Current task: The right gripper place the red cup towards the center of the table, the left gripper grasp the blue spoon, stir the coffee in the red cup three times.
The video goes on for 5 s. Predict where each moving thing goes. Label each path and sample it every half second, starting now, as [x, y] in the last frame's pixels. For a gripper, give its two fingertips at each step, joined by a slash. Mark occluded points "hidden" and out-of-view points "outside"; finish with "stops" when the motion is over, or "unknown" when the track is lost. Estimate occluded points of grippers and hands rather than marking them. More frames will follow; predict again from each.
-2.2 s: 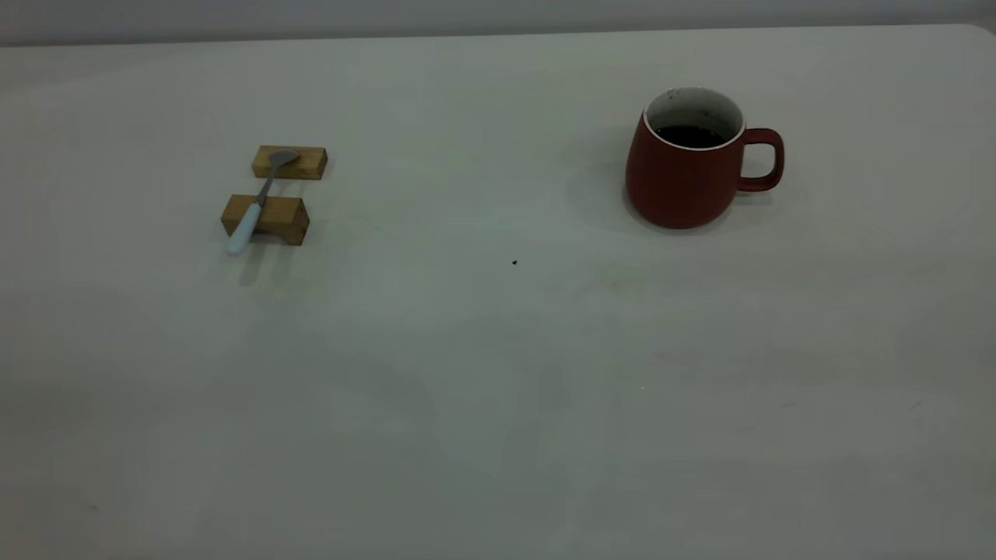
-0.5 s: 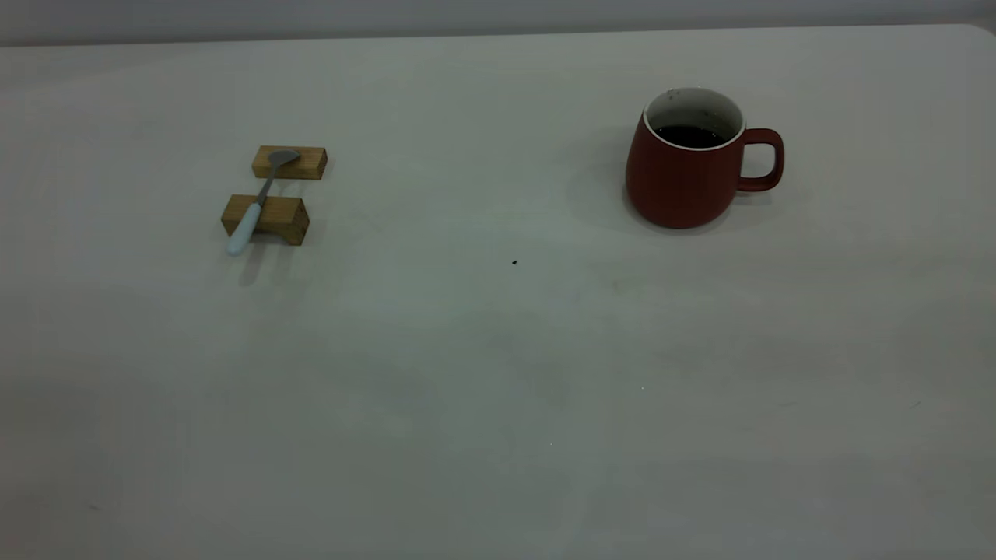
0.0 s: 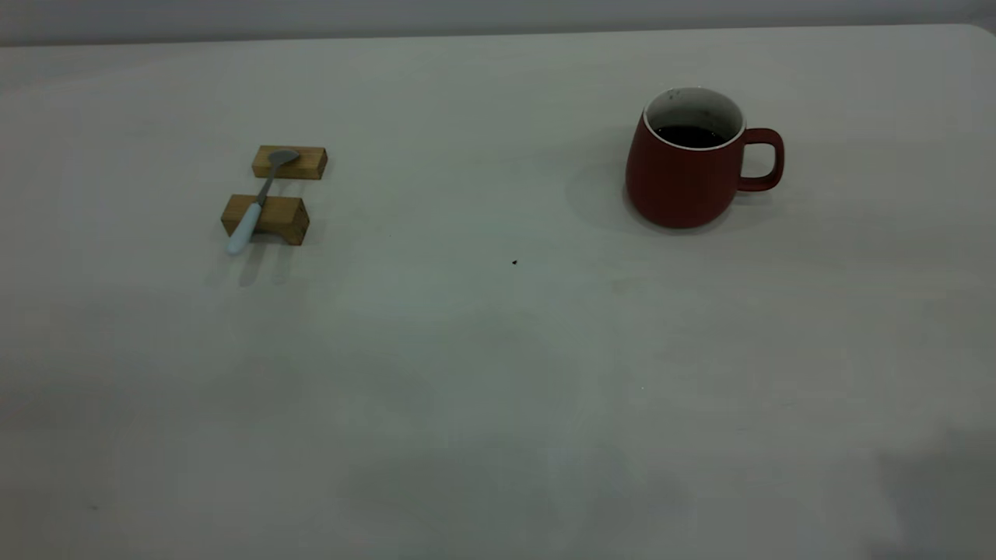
red cup: [693, 159] [693, 159] [693, 159] [643, 164] [594, 168] [536, 173] [465, 177] stops
robot's right gripper: outside [917, 4]/outside [827, 107]/[833, 57] [789, 174]/[786, 129] [693, 191]/[688, 146] [553, 213]/[552, 167] [523, 198]/[523, 153] [569, 105]/[591, 92] outside outside outside

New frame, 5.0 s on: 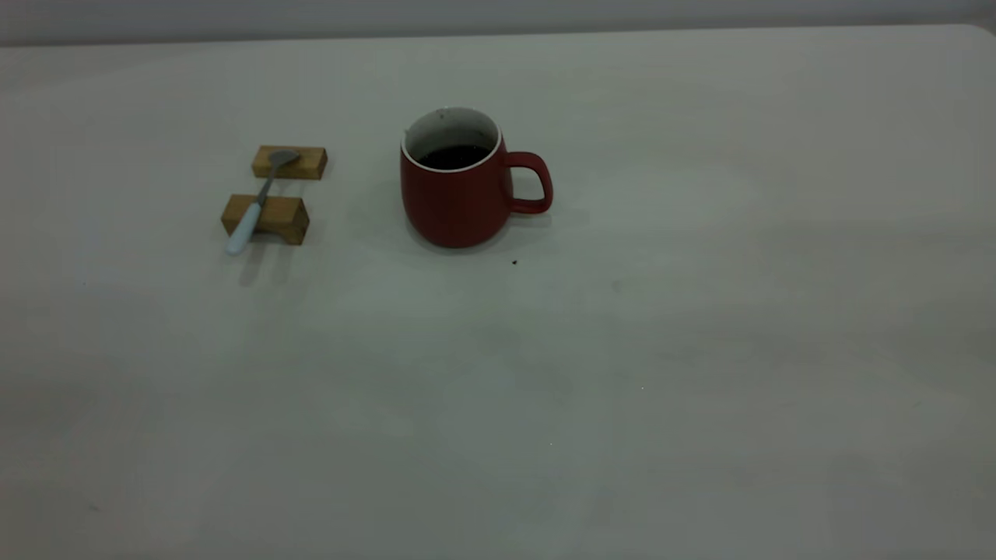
blue spoon: [258, 202] [258, 202] [258, 202] [258, 202] [258, 202] [258, 202] [258, 202] [258, 202] [257, 204] [254, 204] [233, 146]
robot's left gripper: outside outside outside outside outside outside [37, 134]/[111, 130] [179, 186]/[240, 185] [204, 238]/[262, 236] [228, 254]/[268, 253] [238, 168]/[252, 166]

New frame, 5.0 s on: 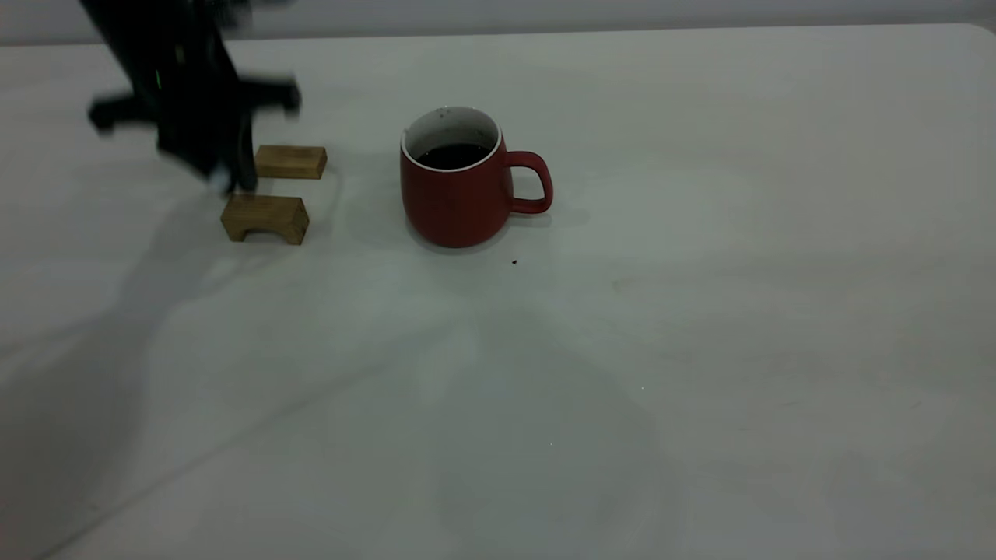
blue spoon: [233, 146] hidden hidden [486, 40] [478, 70] [469, 107] [478, 120] [500, 115] [486, 120] [471, 125] [457, 126]
robot's left gripper: [237, 189]/[251, 188] outside outside outside [557, 61]/[552, 53] [563, 90]/[560, 83] [506, 86]/[503, 79] [560, 90]/[558, 83] [496, 85]/[492, 78] [562, 79]/[559, 71] [498, 108]/[496, 102]

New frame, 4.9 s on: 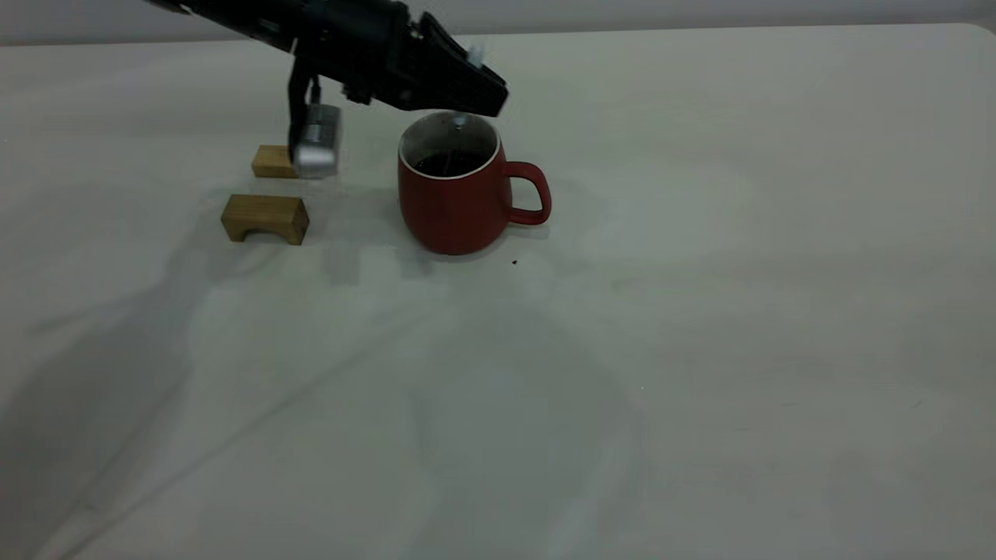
blue spoon: [458, 129] [453, 108] [465, 127] [476, 146] stops
robot's left gripper: [503, 113]/[502, 107] [500, 87]/[497, 81] [500, 86]/[497, 81] [492, 124]/[488, 101] [315, 52]/[358, 10] outside outside outside outside outside outside

